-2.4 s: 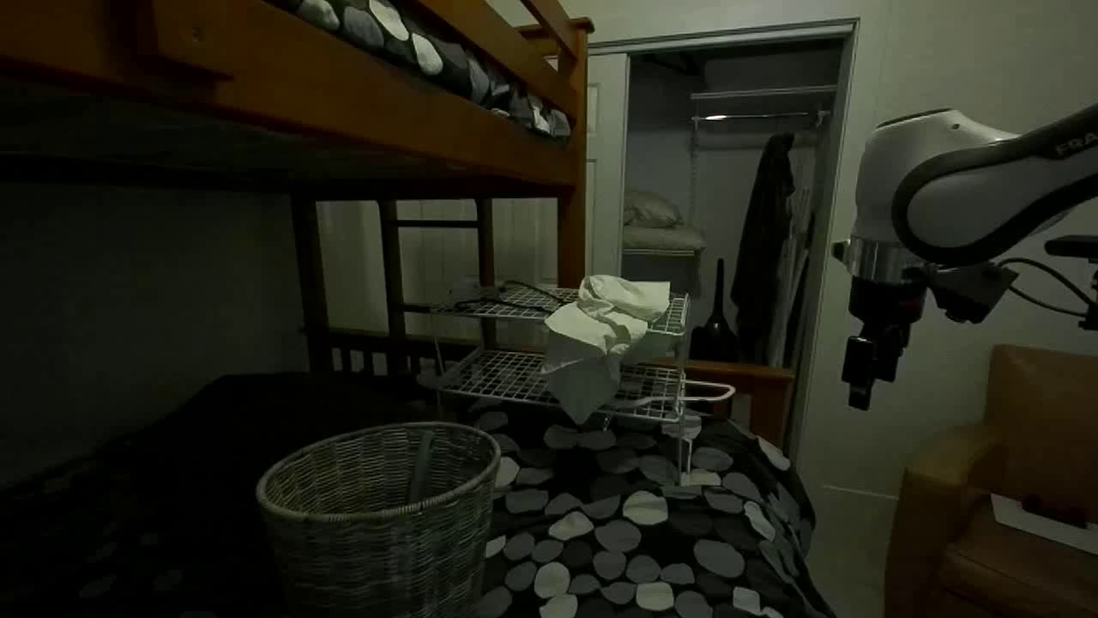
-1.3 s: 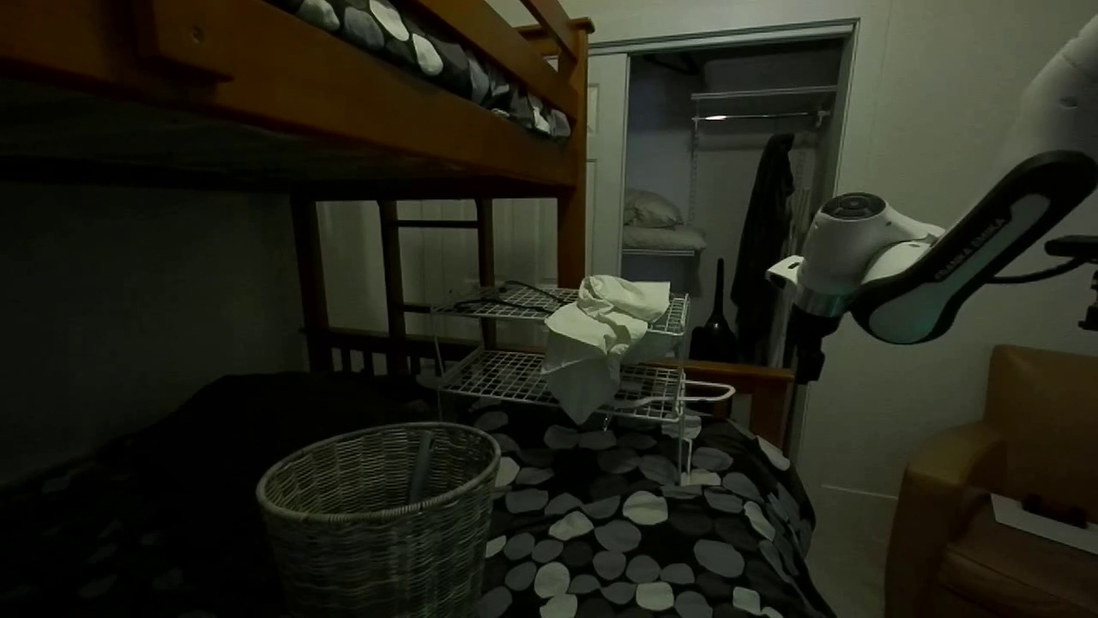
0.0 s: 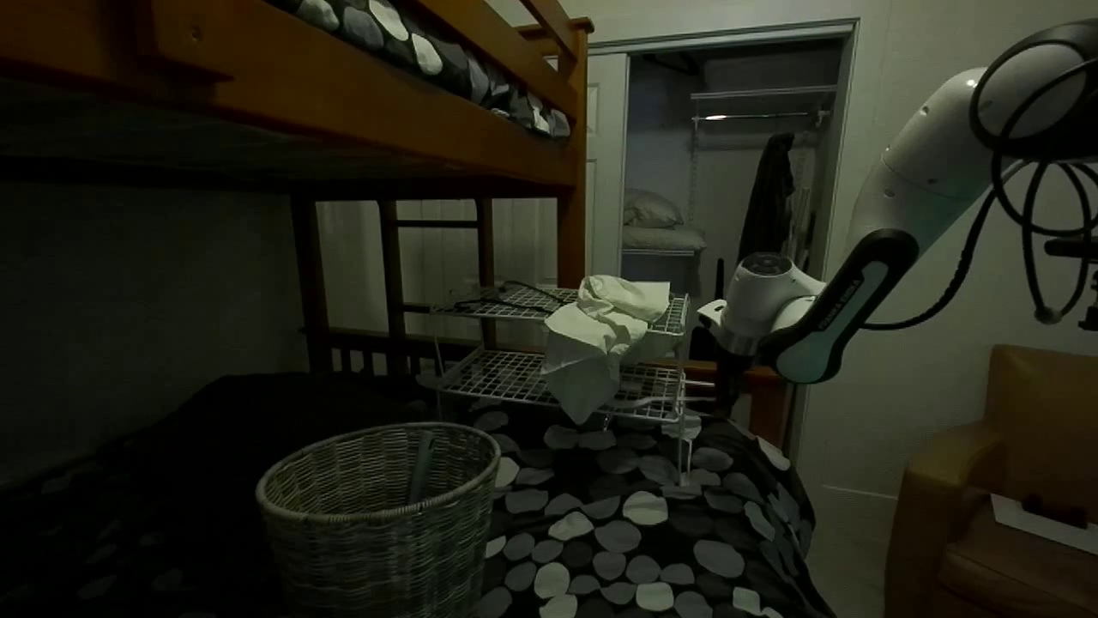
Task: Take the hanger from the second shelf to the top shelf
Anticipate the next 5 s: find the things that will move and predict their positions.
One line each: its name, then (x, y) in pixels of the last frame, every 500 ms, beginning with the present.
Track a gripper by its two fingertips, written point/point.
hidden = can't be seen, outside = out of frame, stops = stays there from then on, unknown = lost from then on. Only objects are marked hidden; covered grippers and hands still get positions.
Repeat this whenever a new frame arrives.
white plastic hanger: (652, 393) (657, 391) (674, 381) (693, 374) (711, 367) (739, 358) (735, 356) (708, 363) (686, 367) (698, 357) (725, 357)
gripper: (718, 388)/(719, 407) (710, 410)/(710, 412) (738, 388)/(738, 390) (802, 353)/(802, 355) (790, 368)/(790, 370) (842, 354)/(842, 357) (838, 349)/(838, 352) (821, 355)/(821, 358) (769, 384)/(769, 386) (776, 377)/(776, 379) (805, 375)/(805, 377)

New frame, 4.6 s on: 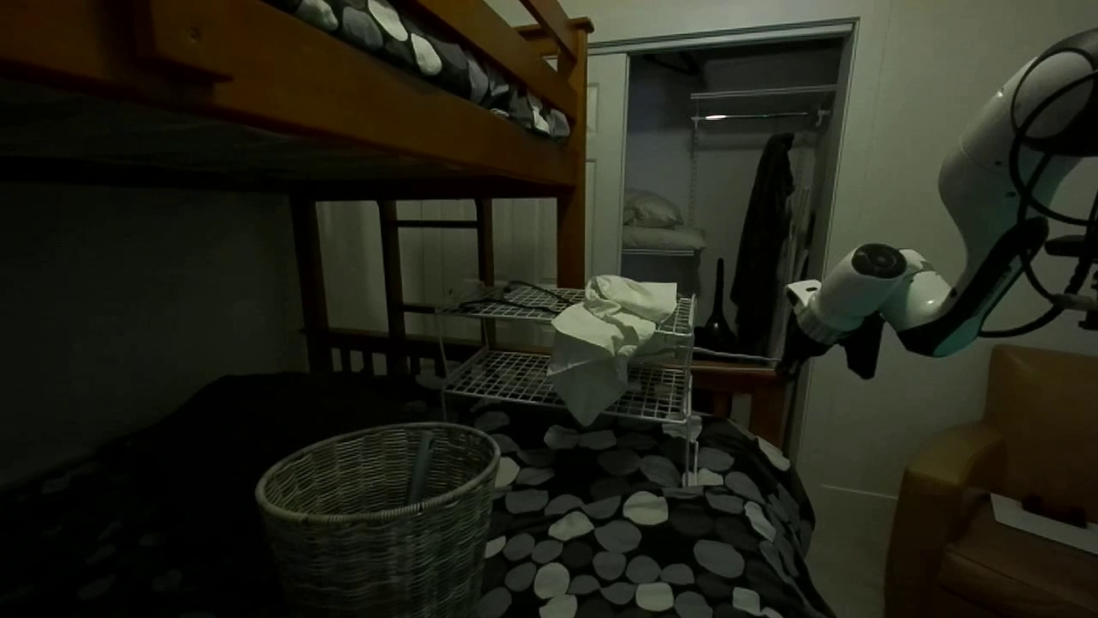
white plastic hanger: (700, 355) (732, 357) (770, 360) (805, 383) (976, 364) (1035, 340) (997, 320) (900, 297) (781, 273) (789, 218) (802, 162)
gripper: (779, 371)/(778, 374) (820, 381)/(820, 383) (865, 384)/(865, 386) (893, 385)/(894, 387) (983, 306)/(983, 308) (1095, 215)/(1093, 217) (1072, 208)/(1070, 210) (914, 201)/(913, 203) (802, 181)/(801, 183) (792, 115)/(790, 117) (768, 39)/(766, 42)

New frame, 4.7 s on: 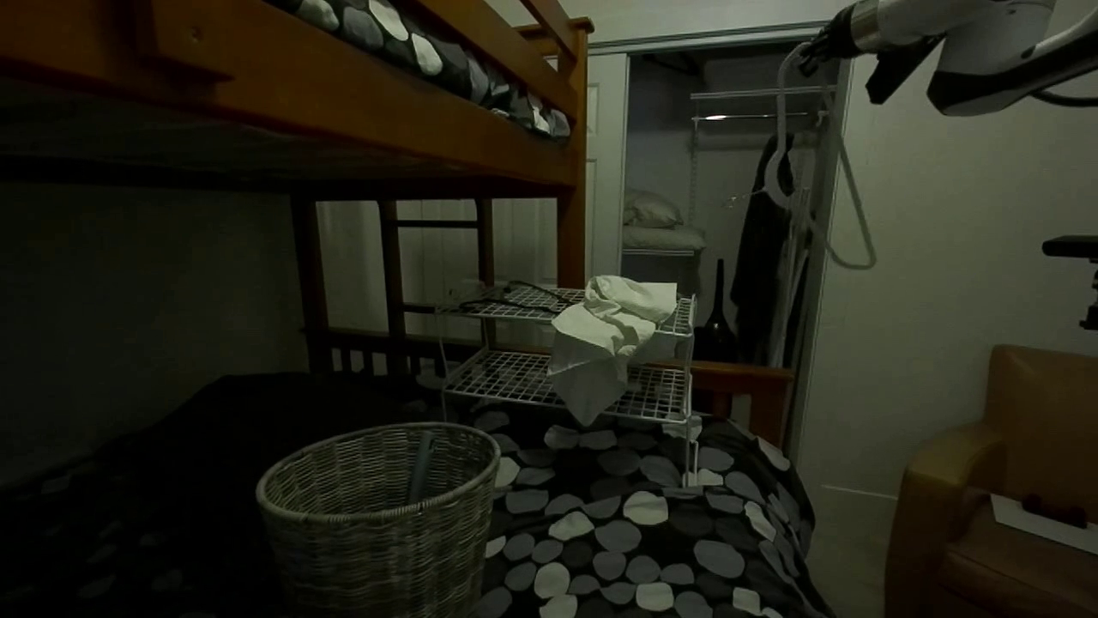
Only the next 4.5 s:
white plastic hanger: (817, 165) (789, 160) (741, 185) (690, 213) (640, 240) (641, 250) (642, 259) (643, 273) (635, 294) (627, 310)
gripper: (796, 55)/(794, 57) (742, 59)/(740, 61) (706, 49)/(704, 51) (661, 97)/(659, 98) (615, 137)/(614, 138) (599, 156)/(594, 166) (632, 170)/(628, 190) (642, 206)/(640, 226) (637, 249)/(636, 270) (633, 294)/(641, 316)

